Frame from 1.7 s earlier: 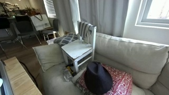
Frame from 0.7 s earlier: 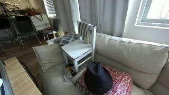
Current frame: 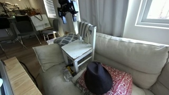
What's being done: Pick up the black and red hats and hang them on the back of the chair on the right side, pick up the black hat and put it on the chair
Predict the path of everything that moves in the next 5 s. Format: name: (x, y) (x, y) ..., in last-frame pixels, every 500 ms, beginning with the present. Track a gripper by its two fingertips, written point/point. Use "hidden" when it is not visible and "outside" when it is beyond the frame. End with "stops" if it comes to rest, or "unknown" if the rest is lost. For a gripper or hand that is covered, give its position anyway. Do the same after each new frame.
black hat: (98, 78) (98, 78) (98, 78) (98, 78) (98, 78) (98, 78) (98, 78) (98, 78) (98, 78) (99, 78) (100, 73)
gripper: (76, 22)/(66, 24) (85, 35)/(75, 37) (85, 39)/(75, 40) (88, 57)/(78, 56) (97, 66)/(86, 65) (97, 66)/(85, 65) (94, 67)/(83, 67) (95, 67)/(85, 68) (94, 69)/(88, 69) (92, 71)/(91, 71) (98, 64)/(97, 64)

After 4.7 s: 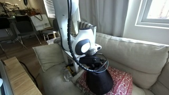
black hat: (100, 78) (101, 68) (102, 59) (102, 50) (99, 39) (93, 36) (90, 36) (92, 35) stops
gripper: (94, 69)/(93, 69) (102, 59)/(100, 59) (105, 49)/(103, 49) (105, 40)/(103, 40) (102, 29)/(101, 28) (94, 28)/(93, 28) (90, 31)/(89, 31) (92, 34)/(85, 33) (98, 32)/(89, 31) (98, 30)/(88, 29) (98, 29)/(87, 26)

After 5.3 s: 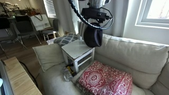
gripper: (98, 26)/(88, 24) (96, 23)/(87, 20) (95, 23)/(86, 20) (94, 23)/(88, 22) (95, 23)/(91, 22) (94, 24)/(94, 24) (95, 24)/(95, 24) (98, 25)/(93, 23) (98, 25)/(92, 22) (96, 25)/(93, 23) (93, 24)/(93, 24)

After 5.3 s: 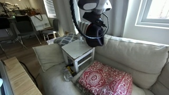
black hat: (95, 35) (96, 35) (97, 35) (100, 35) (103, 36) (106, 37) (109, 38) (106, 38) (99, 39) (91, 40) (82, 42)
gripper: (94, 24)/(93, 24) (95, 23)/(95, 23) (98, 23)/(97, 23) (100, 23)/(100, 22) (102, 24)/(102, 24) (108, 24)/(108, 24) (111, 23)/(111, 23) (100, 25)/(99, 25) (89, 22)/(89, 22) (90, 23)/(89, 23) (80, 27)/(80, 27)

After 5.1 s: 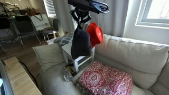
black hat: (81, 43) (80, 45) (76, 46) (71, 45) (70, 44) (72, 44) (73, 45) (74, 48) stops
gripper: (79, 28)/(78, 27) (75, 30)/(74, 30) (68, 32)/(67, 32) (62, 32)/(62, 32) (64, 33)/(63, 32) (64, 35)/(63, 35) (64, 36)/(62, 36) (66, 36)/(60, 35) (67, 32)/(58, 31) (66, 19)/(55, 14) (70, 6)/outside

